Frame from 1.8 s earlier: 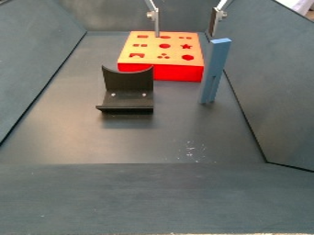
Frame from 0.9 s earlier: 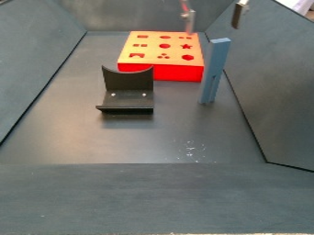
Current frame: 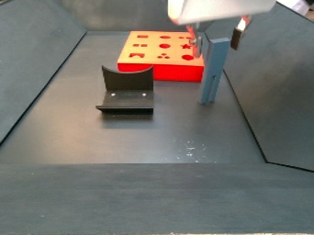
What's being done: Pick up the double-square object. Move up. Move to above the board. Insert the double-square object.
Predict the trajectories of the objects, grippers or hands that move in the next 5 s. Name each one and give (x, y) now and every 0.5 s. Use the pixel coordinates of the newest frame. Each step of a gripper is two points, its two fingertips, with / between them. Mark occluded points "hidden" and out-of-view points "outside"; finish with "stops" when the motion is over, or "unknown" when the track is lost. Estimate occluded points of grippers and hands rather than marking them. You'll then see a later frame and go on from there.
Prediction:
blue double-square peg: (214, 70) (214, 70) (214, 68) (213, 64) (214, 60) (217, 41) (215, 30) (207, 14) (194, 6) hidden hidden
gripper: (198, 56)/(231, 49) (198, 60)/(232, 53) (208, 58)/(223, 55) (206, 52)/(221, 49) (207, 50)/(222, 47) (213, 27)/(229, 25) (212, 3)/(229, 2) outside outside outside outside

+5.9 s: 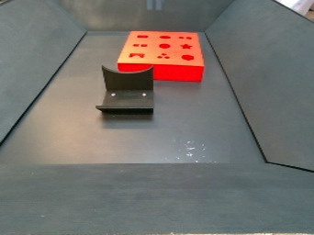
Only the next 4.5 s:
blue double-square peg: (155, 3) (146, 9) (136, 15) (132, 19) (138, 19) (136, 19) (138, 20) (139, 20) (139, 21) (144, 23)
gripper: outside outside outside (124, 1)/(138, 2) (130, 2)/(143, 2) (128, 2)/(142, 2) (132, 2)/(146, 3) (130, 2)/(144, 3) (131, 3)/(145, 4) (137, 13)/(150, 14)

